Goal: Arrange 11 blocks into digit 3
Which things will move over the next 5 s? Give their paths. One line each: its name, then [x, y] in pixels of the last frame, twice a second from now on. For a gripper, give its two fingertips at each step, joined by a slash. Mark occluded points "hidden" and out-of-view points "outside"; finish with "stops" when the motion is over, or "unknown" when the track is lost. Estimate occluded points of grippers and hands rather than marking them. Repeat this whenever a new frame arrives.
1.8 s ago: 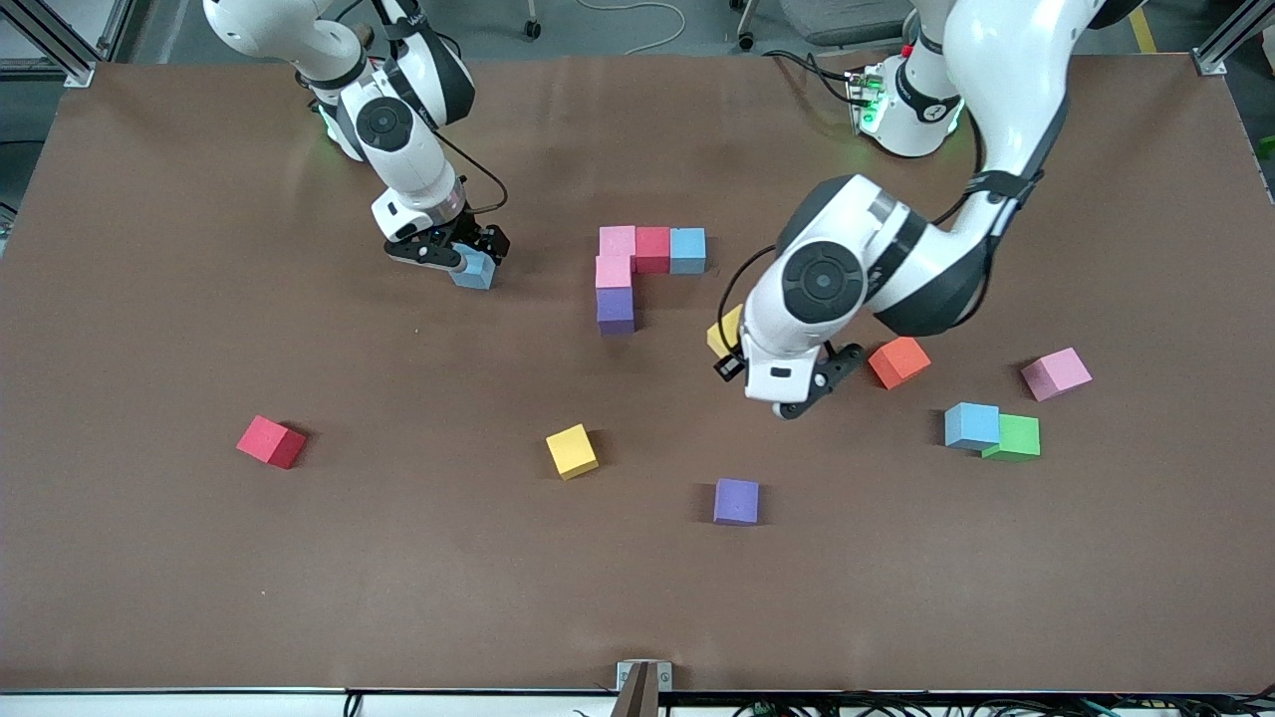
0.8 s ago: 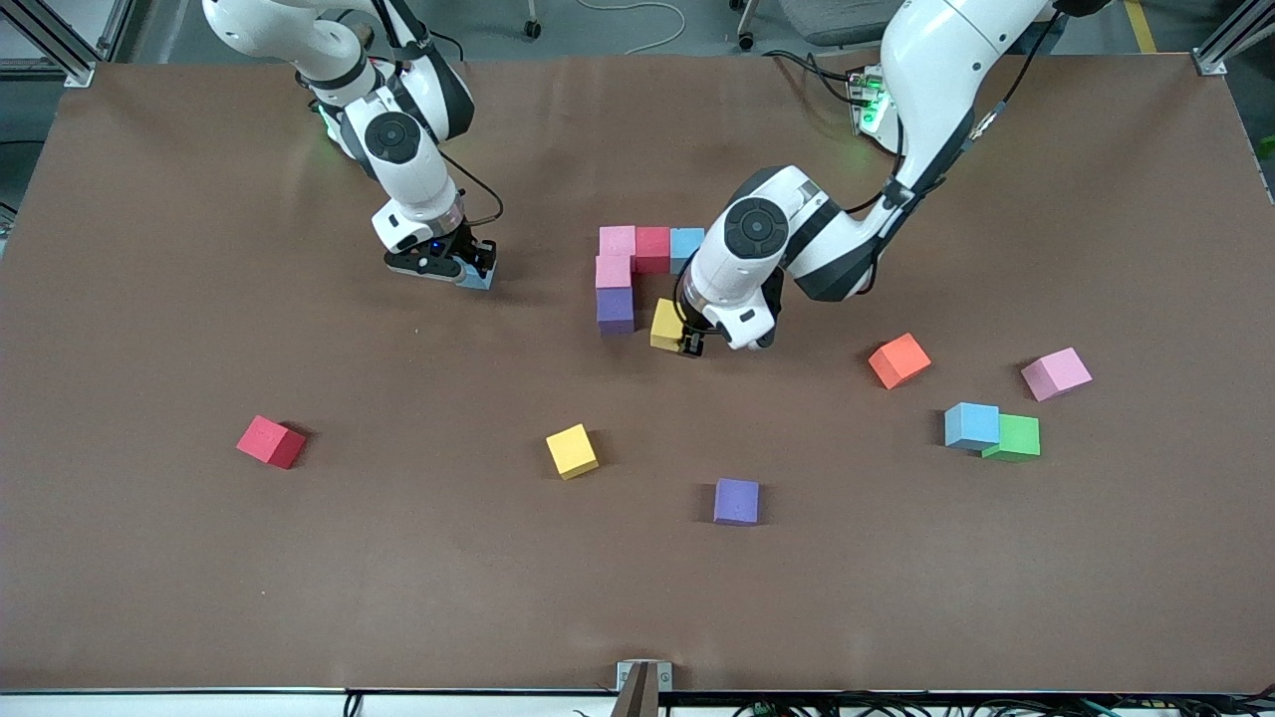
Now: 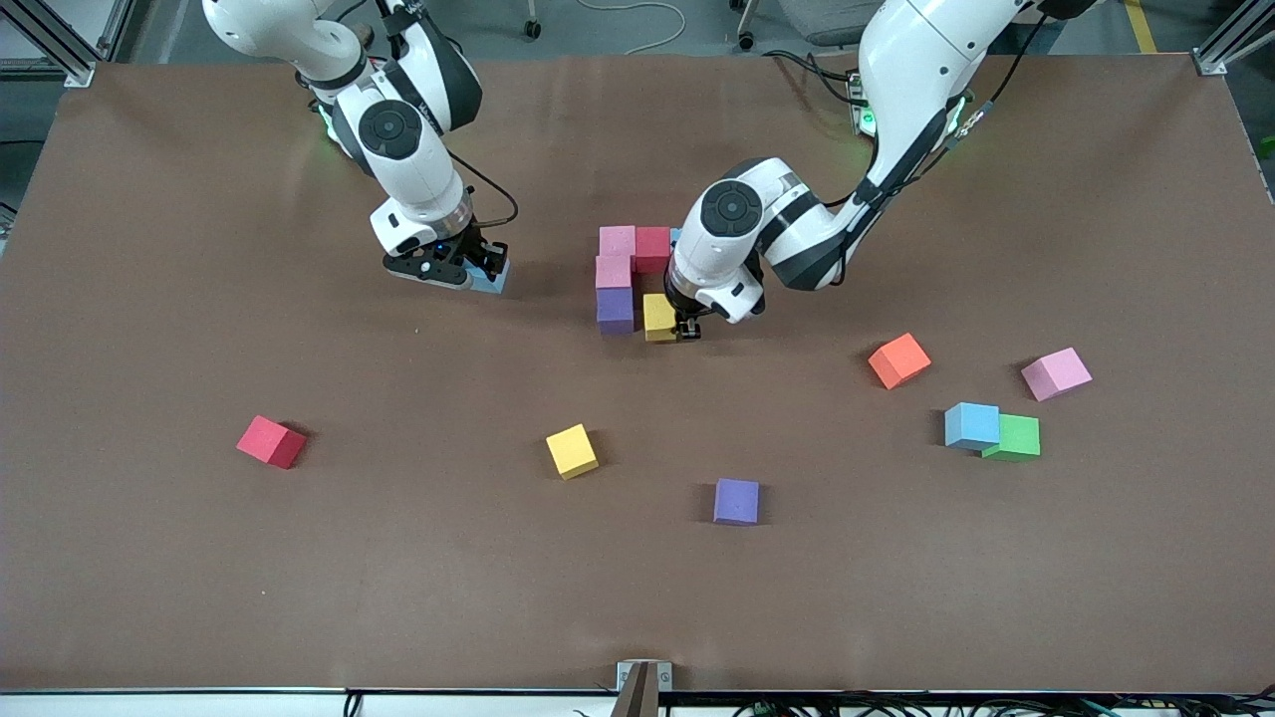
light blue block: [486, 271] [486, 277] [486, 280] [486, 281] [486, 283] [486, 283] [486, 283] [486, 284] [485, 286] [491, 293] [510, 309]
robot's left gripper: [676, 331]/[673, 304] [672, 326]/[668, 300] [672, 326]/[669, 301] [669, 327]/[667, 301] [668, 327]/[666, 301] [667, 327]/[665, 302] [665, 329]/[663, 303] [660, 331]/[659, 306] [661, 337]/[659, 298] [668, 350]/[668, 304] [687, 355]/[697, 305]
robot's right gripper: [464, 271]/[491, 277] [464, 277]/[491, 282] [464, 279]/[491, 285] [464, 281]/[492, 287] [464, 282]/[492, 288] [465, 282]/[492, 289] [465, 283]/[492, 290] [465, 284]/[492, 290] [463, 285]/[490, 292] [463, 286]/[490, 293] [487, 310]/[517, 314]

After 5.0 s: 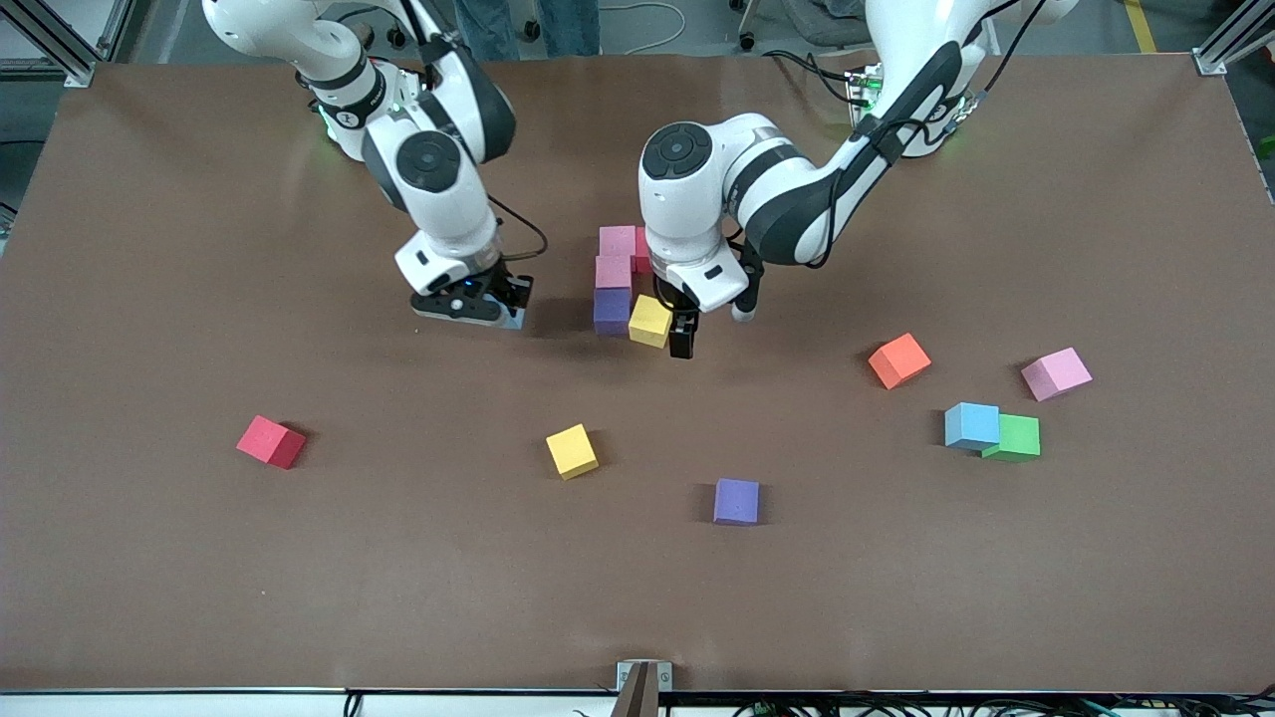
light blue block: [506, 307] [585, 343] [609, 352] [613, 350] stops
orange block: [898, 361] [898, 361] hidden hidden [898, 361] [898, 361] [898, 361] [898, 361] [897, 361] [891, 364] [835, 372]
robot's left gripper: [686, 354]/[695, 304] [755, 386]/[781, 330] [830, 425]/[875, 381] [843, 450]/[894, 418] [909, 422]/[962, 396] [920, 399]/[964, 375] [895, 379]/[939, 359] [901, 378]/[943, 359] [893, 377]/[934, 359] [891, 377]/[915, 364] [838, 390]/[857, 370]
robot's right gripper: [484, 309]/[513, 313] [563, 355]/[593, 357] [584, 368]/[613, 368] [593, 361]/[621, 360] [594, 358]/[622, 358] [596, 354]/[624, 354] [599, 351]/[626, 350] [598, 350]/[626, 350] [598, 351]/[626, 350] [598, 351]/[626, 350] [582, 352]/[634, 350]

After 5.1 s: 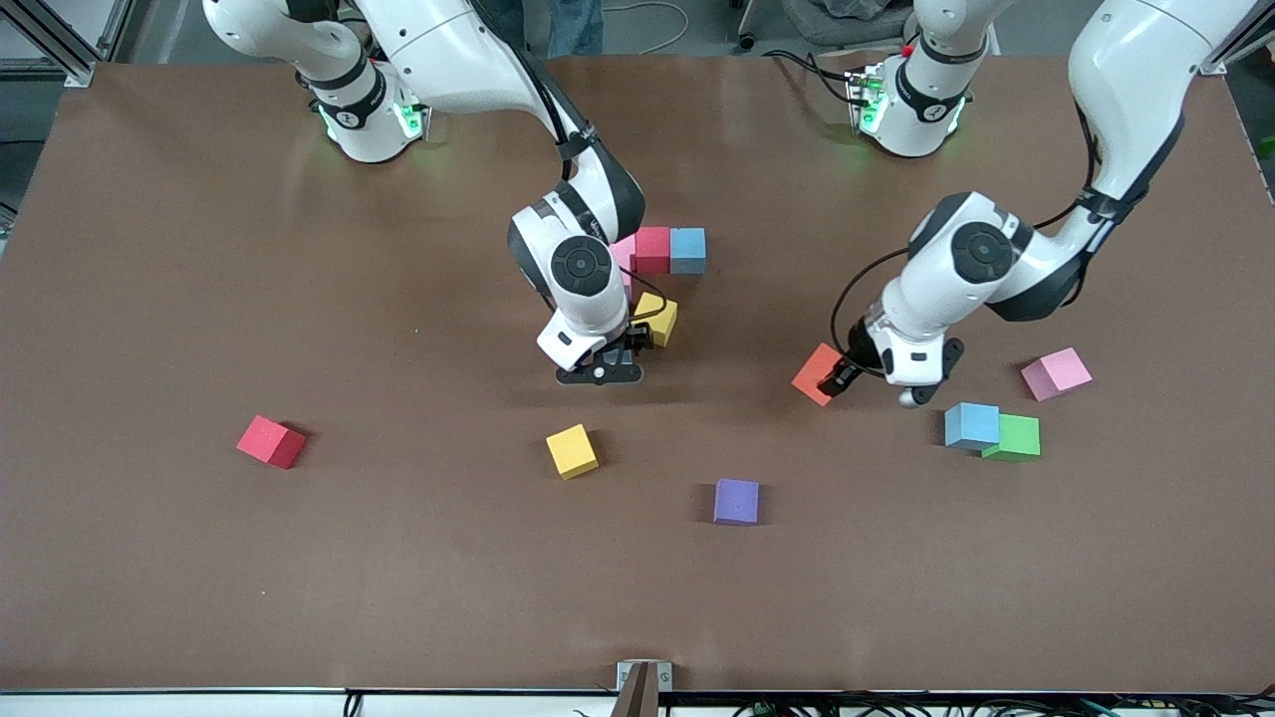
orange block: [821, 374] [787, 358] [743, 348] [712, 351] [700, 341] [693, 332] [689, 326] stops
robot's left gripper: [822, 390]/[839, 369] [794, 375]/[803, 348] [757, 361]/[757, 331] [723, 362]/[719, 333] [711, 350]/[706, 322] [703, 342]/[699, 314] [701, 337]/[698, 309] stops
robot's right gripper: [582, 353]/[633, 351] [571, 354]/[625, 354] [528, 345]/[587, 348] [444, 364]/[503, 379] [301, 395]/[355, 414] [336, 402]/[383, 432] [470, 417]/[503, 463] [520, 437]/[545, 487] [549, 436]/[568, 486] [555, 427]/[574, 477] [563, 435]/[580, 468]

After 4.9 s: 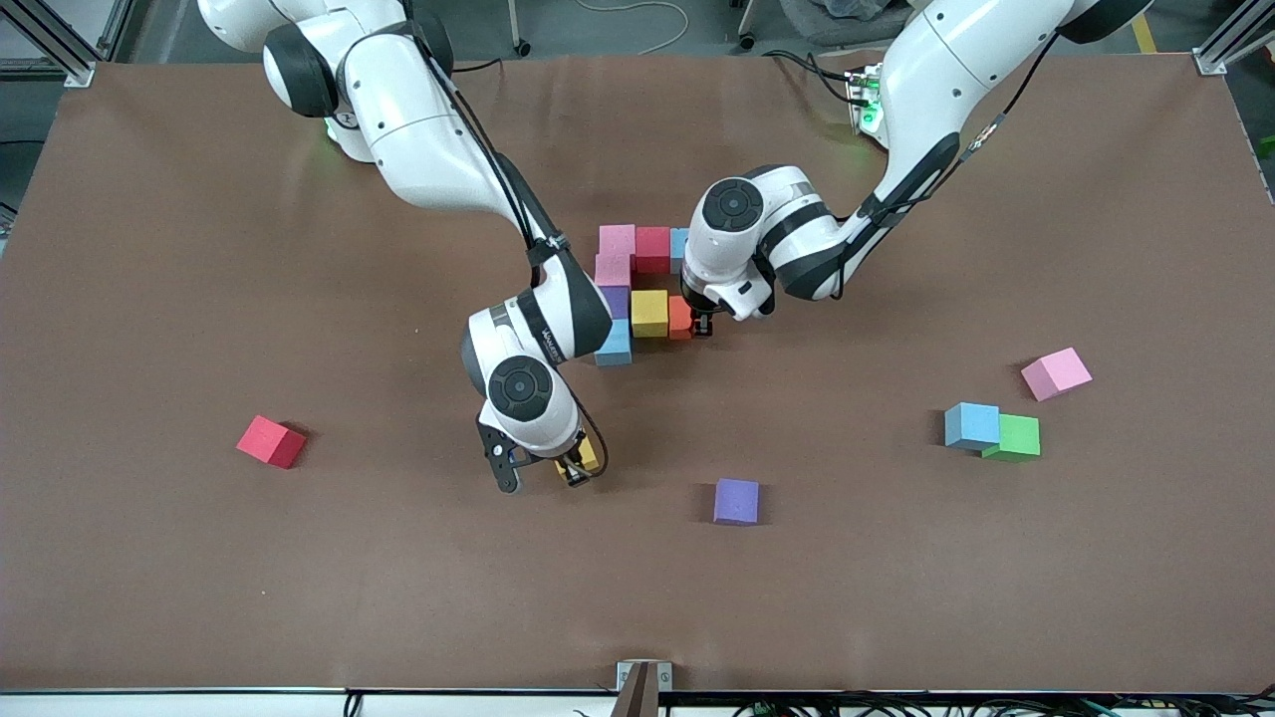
yellow block: [574, 454] [597, 445] [598, 433] [608, 411] [610, 394] [609, 388] [612, 383] stops
robot's left gripper: [695, 330]/[695, 303] [690, 341]/[693, 296] [687, 369]/[690, 321] [702, 395]/[712, 342] [775, 421]/[807, 367] [864, 437]/[910, 388] [910, 442]/[973, 410] [885, 447]/[950, 430] [826, 470]/[889, 463] [757, 502]/[815, 504] [706, 520]/[761, 525]
robot's right gripper: [561, 432]/[577, 472] [580, 434]/[609, 451] [573, 430]/[607, 425] [586, 408]/[619, 402] [589, 393]/[623, 388] [589, 390]/[622, 386] [593, 385]/[625, 382] stops

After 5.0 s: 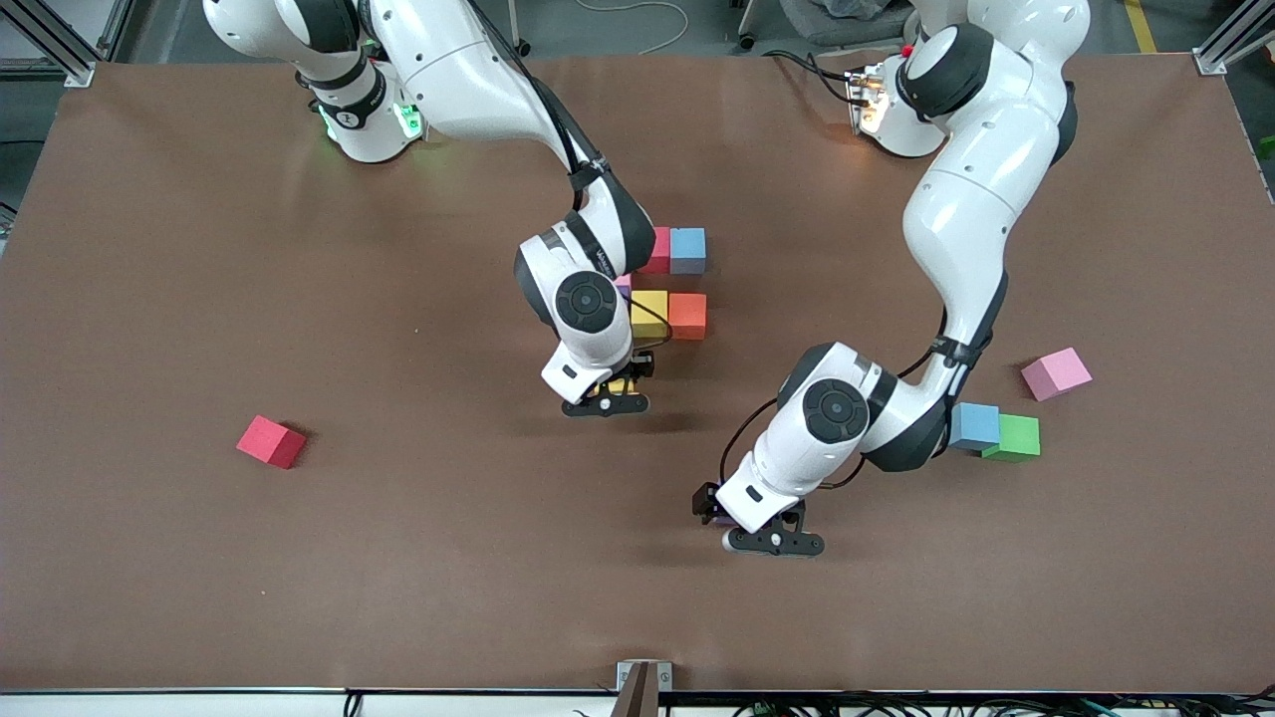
purple block: [737, 502] [737, 502] hidden [729, 481] [719, 457] [707, 427] [708, 401] [697, 384] [684, 378] [672, 386] [663, 394]
robot's left gripper: [706, 520]/[759, 525] [699, 513]/[748, 519] [708, 513]/[738, 517] [717, 505]/[748, 502] [723, 477]/[744, 458] [724, 449]/[733, 423] [728, 410]/[733, 384] [714, 396]/[717, 370] [706, 387]/[703, 362] [689, 397]/[685, 372] [684, 406]/[680, 382]
robot's right gripper: [592, 381]/[632, 378] [586, 381]/[638, 378] [556, 381]/[614, 376] [429, 374]/[493, 381] [306, 363]/[375, 367] [259, 355]/[330, 359] [223, 327]/[296, 329] [186, 290]/[259, 292] [165, 273]/[240, 275] [158, 267]/[234, 270] [155, 265]/[231, 269]

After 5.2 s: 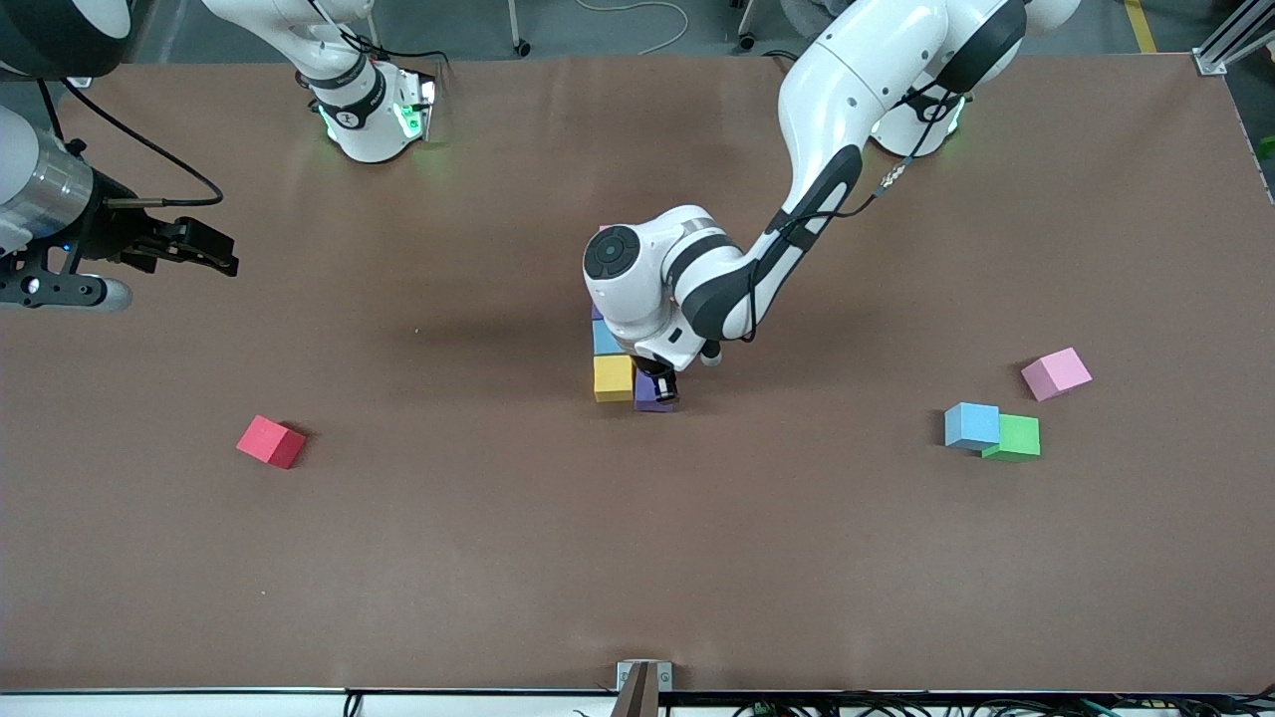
robot's left gripper: [672, 397]/[667, 373] [669, 392]/[664, 368] [673, 384]/[667, 360] [669, 381]/[664, 357] [669, 381]/[664, 357] [669, 390]/[661, 350] [657, 394]/[647, 344] [705, 380]/[704, 319] [787, 413]/[812, 354] [859, 446]/[904, 401] [857, 463]/[908, 433]
robot's right gripper: [157, 265]/[233, 268] [161, 264]/[238, 266] [137, 255]/[216, 258] [112, 237]/[194, 240] [122, 228]/[204, 230] [123, 227]/[205, 230] [114, 228]/[194, 233] [115, 207]/[195, 212] [103, 189]/[185, 194] [101, 196]/[184, 198] [92, 202]/[178, 202]

